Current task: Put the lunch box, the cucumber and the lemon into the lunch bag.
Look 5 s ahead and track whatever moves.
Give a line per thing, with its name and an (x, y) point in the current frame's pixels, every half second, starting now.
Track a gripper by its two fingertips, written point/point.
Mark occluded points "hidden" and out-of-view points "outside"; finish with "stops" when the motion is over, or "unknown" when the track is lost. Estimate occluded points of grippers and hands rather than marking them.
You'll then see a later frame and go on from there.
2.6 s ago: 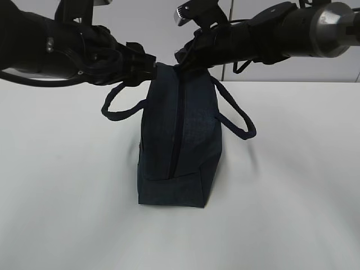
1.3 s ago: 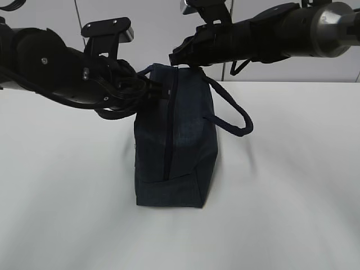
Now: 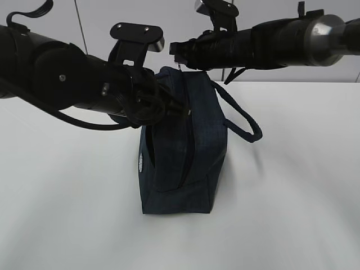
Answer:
dark blue lunch bag: (182, 141) (182, 140) (187, 145) (190, 151) (190, 155) stops
robot's left gripper: (178, 108)/(178, 108) (178, 108)/(178, 108) (186, 112)/(186, 113) (186, 116)/(186, 116) (185, 119)/(185, 119) (185, 119)/(185, 119) (183, 116)/(190, 119) (143, 82)/(168, 80) (144, 70)/(168, 63) (166, 95)/(187, 89) (178, 102)/(178, 102)
robot's right gripper: (179, 59)/(179, 59) (180, 54)/(180, 54) (180, 61)/(180, 61) (186, 79)/(186, 79) (188, 91)/(188, 91) (189, 77)/(189, 77) (190, 80)/(190, 80) (188, 78)/(188, 78) (186, 74)/(186, 74) (186, 76)/(186, 76) (189, 78)/(189, 78)

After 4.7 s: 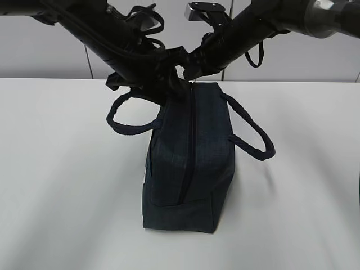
robot's left gripper: (171, 102)/(185, 98) (178, 104)/(178, 104) (176, 107)/(176, 107) (176, 107)/(176, 107) (176, 107)/(176, 107) (175, 108)/(176, 108) (175, 108)/(175, 108) (174, 109)/(174, 109) (173, 110)/(174, 110) (165, 115)/(180, 114) (159, 108)/(176, 106)
robot's right gripper: (188, 77)/(188, 77) (189, 78)/(189, 78) (191, 78)/(191, 78) (192, 86)/(192, 86) (191, 95)/(191, 95) (191, 97)/(191, 97) (192, 97)/(192, 97) (192, 98)/(192, 98) (192, 95)/(192, 95) (191, 97)/(196, 95) (188, 77)/(199, 75)

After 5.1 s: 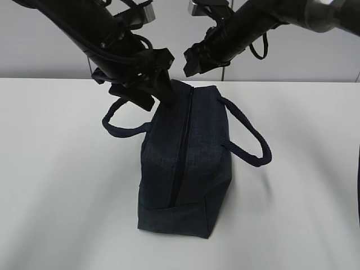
robot's left gripper: (156, 107)/(174, 104) (139, 107)/(158, 105) (114, 97)/(133, 96) (69, 67)/(92, 68) (20, 7)/(41, 7) outside outside stops
robot's right gripper: (188, 74)/(199, 72) (205, 51)/(217, 47) (227, 33)/(241, 29) (253, 14)/(269, 10) (316, 9)/(336, 4) outside outside stops

